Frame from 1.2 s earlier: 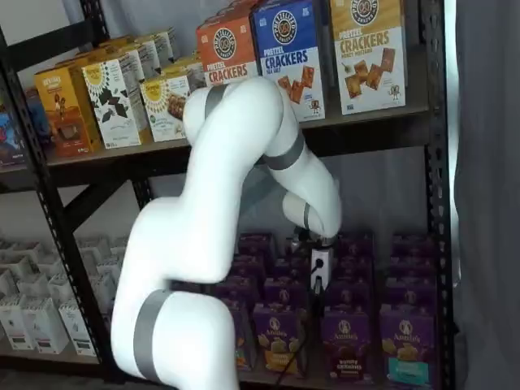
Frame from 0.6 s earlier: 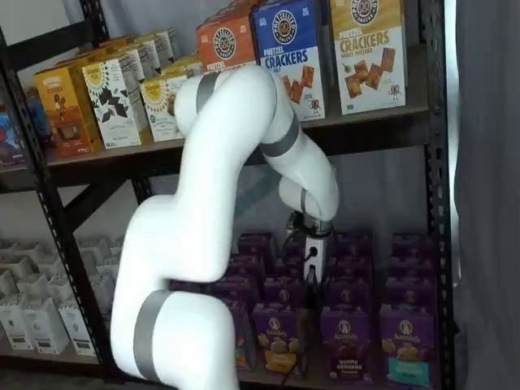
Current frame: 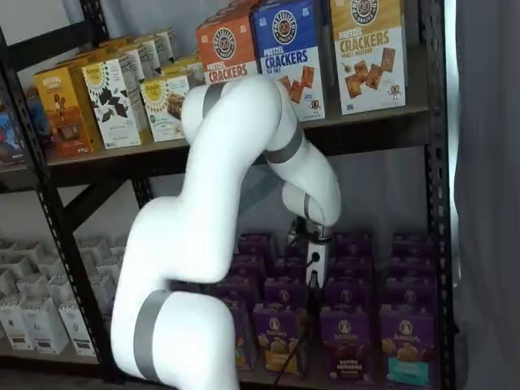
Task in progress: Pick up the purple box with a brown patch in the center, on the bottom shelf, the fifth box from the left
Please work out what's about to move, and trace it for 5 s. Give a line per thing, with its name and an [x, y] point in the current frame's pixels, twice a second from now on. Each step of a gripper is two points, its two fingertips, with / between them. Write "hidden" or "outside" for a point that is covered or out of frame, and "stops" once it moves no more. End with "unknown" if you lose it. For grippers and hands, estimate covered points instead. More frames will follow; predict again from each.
gripper: [313, 310]/[317, 289] [316, 312]/[320, 291] [321, 313]/[325, 294] [326, 325]/[329, 305] [325, 329]/[328, 306] [327, 330]/[330, 305] [332, 331]/[335, 304] [333, 329]/[336, 308] [334, 326]/[336, 312] [333, 324]/[334, 317] [333, 324]/[333, 316]

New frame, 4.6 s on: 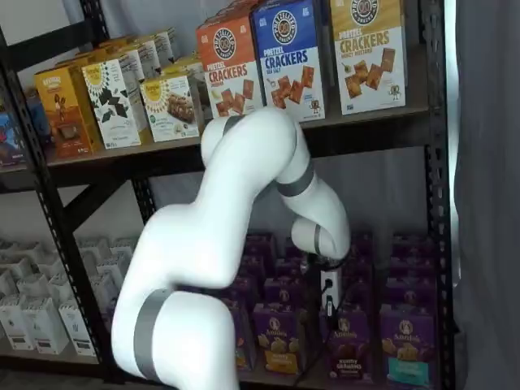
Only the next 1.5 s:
purple Annie's Bunny Grahams box with brown patch: [346, 342] [344, 345] [336, 352] [314, 360]
gripper: [333, 324]/[334, 317] [332, 323]/[333, 316] [324, 331]/[325, 324] [303, 334]/[304, 326]

